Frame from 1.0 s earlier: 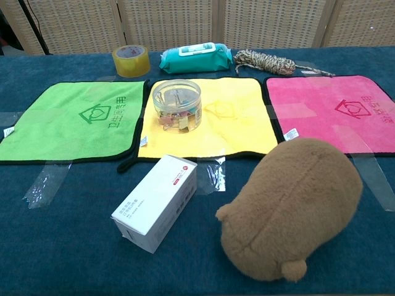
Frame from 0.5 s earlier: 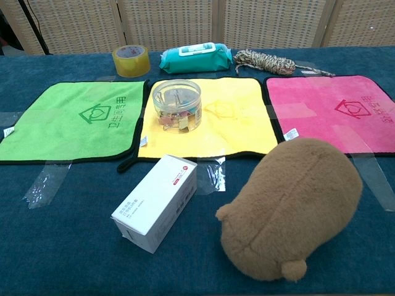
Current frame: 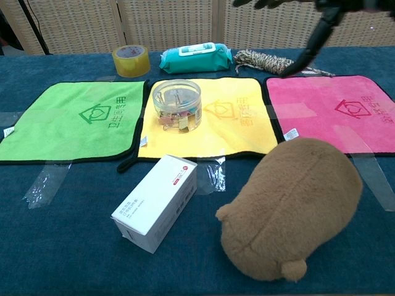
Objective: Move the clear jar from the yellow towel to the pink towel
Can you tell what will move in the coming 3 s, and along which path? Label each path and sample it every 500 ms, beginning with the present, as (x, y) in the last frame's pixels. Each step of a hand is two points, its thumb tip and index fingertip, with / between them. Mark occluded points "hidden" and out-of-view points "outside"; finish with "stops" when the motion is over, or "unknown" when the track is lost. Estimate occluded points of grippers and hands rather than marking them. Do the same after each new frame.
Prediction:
clear plastic jar of binder clips: (177, 105) (177, 105) (179, 105) (199, 104) (256, 100) (302, 97) (320, 95)
five-fingered robot hand: (282, 75)/(235, 5) (178, 114)/(135, 62) (187, 132)/(149, 91) (208, 125)/(172, 92) (268, 117)/(231, 88) (312, 109)/(277, 81) (327, 105)/(294, 76)

